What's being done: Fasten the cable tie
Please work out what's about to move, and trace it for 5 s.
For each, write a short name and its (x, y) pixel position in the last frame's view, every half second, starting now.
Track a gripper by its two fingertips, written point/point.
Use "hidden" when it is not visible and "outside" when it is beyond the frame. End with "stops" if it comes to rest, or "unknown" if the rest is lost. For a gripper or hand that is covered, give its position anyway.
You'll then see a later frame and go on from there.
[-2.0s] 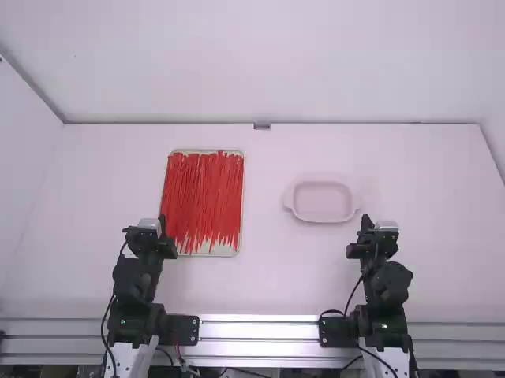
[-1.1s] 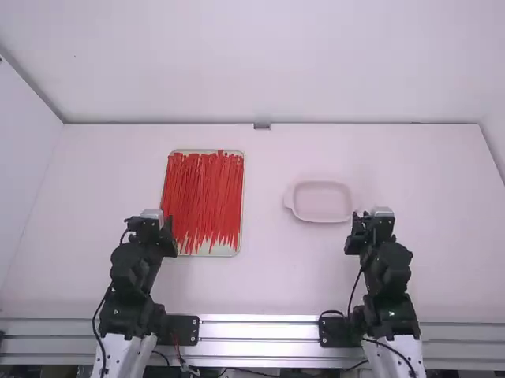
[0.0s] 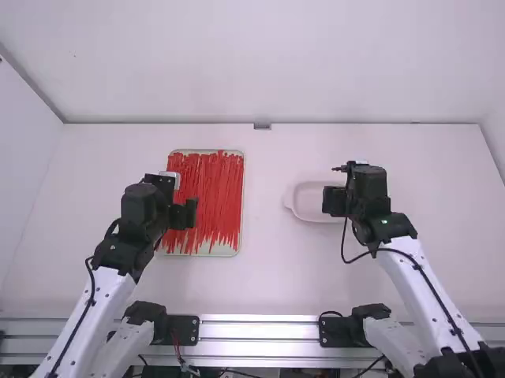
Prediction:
robot's left gripper: (168, 195)/(198, 200) (172, 190)/(205, 193) (164, 181)/(199, 181) (166, 176)/(201, 177) (172, 166)/(207, 167) (177, 163)/(209, 163) (164, 158)/(195, 155) (170, 158)/(199, 154) (174, 160)/(202, 155) (176, 166)/(199, 161) (177, 161)/(199, 157)
robot's right gripper: (323, 191)/(352, 191) (309, 187)/(343, 185) (304, 185)/(339, 180) (301, 186)/(336, 180) (300, 189)/(334, 184) (300, 191)/(334, 186) stops

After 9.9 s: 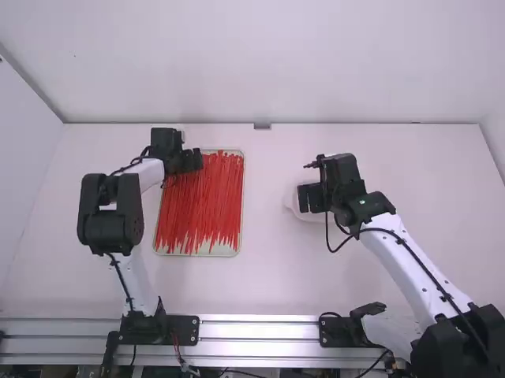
red cable tie: (173, 202) (173, 202) (173, 202) (173, 202) (172, 202) (172, 202) (172, 202) (171, 201) (174, 200) (195, 201) (213, 201)
robot's left gripper: (178, 162)/(202, 158) (180, 170)/(198, 167) (182, 165)/(194, 163) (185, 162)/(192, 161) (184, 169)/(191, 167) (186, 169)/(188, 169) (187, 166)/(188, 166) (180, 137)/(181, 137) (169, 140)/(171, 140) (180, 160)/(181, 160) (209, 153)/(210, 153)
robot's right gripper: (300, 193)/(333, 187) (300, 193)/(333, 187) (300, 193)/(333, 187) (300, 193)/(333, 187) (300, 193)/(333, 187) (300, 193)/(333, 187) (300, 193)/(333, 187) (300, 193)/(333, 187) (298, 193)/(331, 187) (277, 192)/(306, 181) (253, 194)/(273, 174)

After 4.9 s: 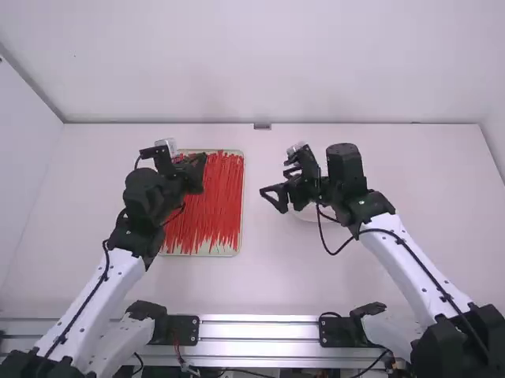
red cable tie: (211, 202) (223, 201) (235, 201) (243, 197) (256, 187) (269, 175) (274, 170) (264, 174) (254, 178) (255, 176) (258, 175)
robot's left gripper: (202, 155)/(203, 155) (216, 156)/(217, 156) (230, 154)/(231, 154) (231, 153)/(232, 153) (220, 144)/(241, 153) (204, 117)/(227, 134) (233, 116)/(238, 156) (243, 120)/(243, 159) (253, 120)/(252, 149) (261, 138)/(261, 143) (261, 140)/(261, 140)
robot's right gripper: (261, 191)/(283, 174) (232, 203)/(252, 179) (224, 204)/(243, 184) (239, 189)/(239, 189) (241, 187)/(241, 187) (254, 176)/(254, 176) (275, 157)/(275, 157) (252, 166)/(252, 166) (246, 172)/(246, 172) (248, 170)/(248, 170) (251, 170)/(251, 165)

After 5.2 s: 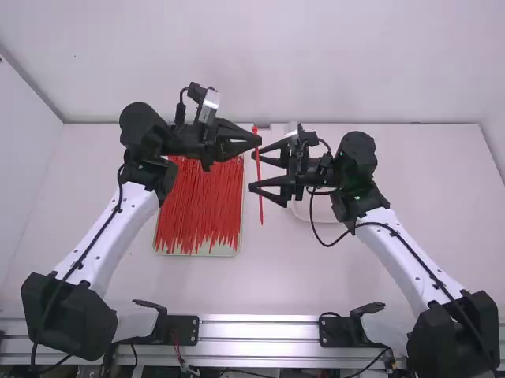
red cable tie: (259, 175) (256, 166) (249, 155) (250, 172) (249, 183) (250, 184) (254, 182) (258, 182) (257, 178) (256, 173) (252, 166)
robot's left gripper: (260, 140)/(260, 140) (254, 128)/(254, 128) (243, 115)/(243, 115) (246, 122)/(246, 122) (248, 134)/(248, 134) (248, 137)/(248, 137) (253, 135)/(253, 135) (255, 135)/(255, 135) (252, 133)/(252, 133) (253, 133)/(253, 133) (253, 142)/(253, 142)
robot's right gripper: (250, 186)/(252, 156) (264, 199)/(264, 164) (277, 203)/(277, 166) (279, 221)/(275, 178) (269, 227)/(267, 202) (260, 219)/(260, 204) (259, 217)/(258, 203) (259, 214)/(258, 207) (259, 211)/(259, 211) (256, 211)/(256, 211) (251, 203)/(251, 203)

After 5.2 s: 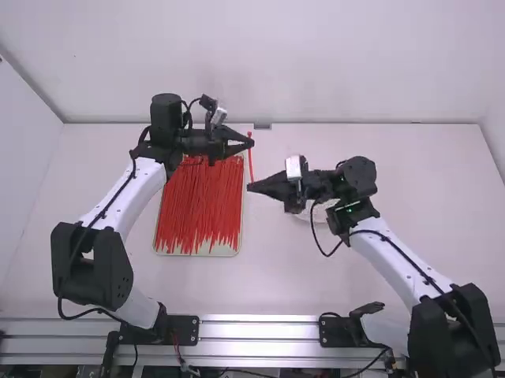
robot's left gripper: (253, 142)/(253, 142) (253, 140)/(253, 140) (254, 135)/(254, 135) (254, 141)/(254, 141) (254, 140)/(254, 140) (254, 141)/(254, 141) (254, 139)/(254, 139) (254, 145)/(254, 145) (256, 152)/(256, 152) (255, 159)/(255, 159) (254, 161)/(254, 161)
robot's right gripper: (249, 188)/(249, 188) (252, 167)/(252, 167) (249, 162)/(249, 162) (249, 162)/(249, 162) (244, 164)/(244, 164) (245, 162)/(245, 162) (245, 160)/(245, 160) (244, 160)/(244, 160) (245, 158)/(245, 158) (244, 164)/(244, 164) (244, 163)/(244, 163)

